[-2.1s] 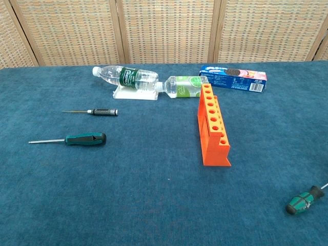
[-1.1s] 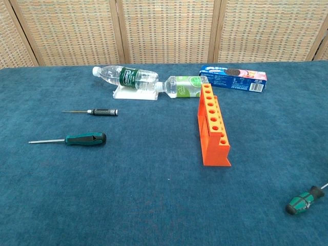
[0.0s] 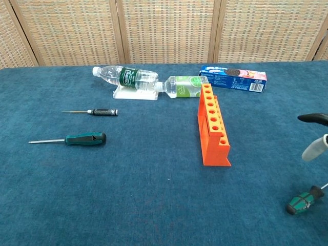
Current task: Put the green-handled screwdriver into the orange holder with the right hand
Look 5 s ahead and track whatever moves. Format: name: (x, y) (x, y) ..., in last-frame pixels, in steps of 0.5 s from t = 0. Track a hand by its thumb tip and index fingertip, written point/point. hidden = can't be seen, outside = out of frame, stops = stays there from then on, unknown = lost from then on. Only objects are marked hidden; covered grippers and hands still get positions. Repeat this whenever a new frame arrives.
green and black screwdriver: (310, 197) (310, 197) (310, 197) (310, 197) (310, 197) (310, 197) (310, 197) (310, 198) (308, 197) (295, 175) (286, 116)
five-fingered robot hand: (327, 200)/(304, 158) (322, 195)/(293, 154) (315, 197)/(290, 161) (308, 204)/(286, 172) (304, 210)/(284, 180) (304, 212)/(285, 184) (304, 213)/(286, 187) (305, 214)/(293, 192) (303, 213)/(295, 193) (292, 187)/(286, 167) (284, 121)/(283, 100)

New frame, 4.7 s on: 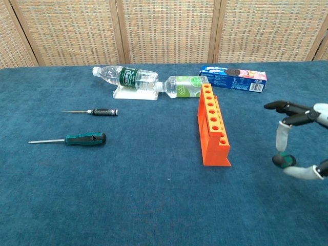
green and black screwdriver: (286, 161) (285, 87) (275, 59) (263, 36) (247, 30) (235, 20) (223, 22) (219, 30) (221, 35) (223, 40) (223, 45)
five-fingered robot hand: (285, 170)/(281, 150) (283, 88)/(284, 68) (273, 53)/(276, 37) (262, 24)/(267, 13) (247, 13)/(253, 8) (236, 0)/(241, 0) (224, 2)/(230, 1) (219, 12)/(225, 8) (222, 18)/(227, 14) (224, 23)/(230, 20) (224, 30)/(229, 27)

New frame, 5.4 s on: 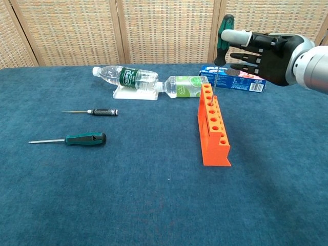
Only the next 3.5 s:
green and black screwdriver: (222, 50) (221, 63) (217, 74) (215, 78) (211, 93) (210, 96) stops
five-fingered robot hand: (223, 35)/(229, 32) (222, 50)/(228, 48) (219, 62)/(225, 59) (217, 67)/(222, 64) (215, 71)/(217, 67) (218, 67)/(218, 62) (257, 63)/(255, 46) outside

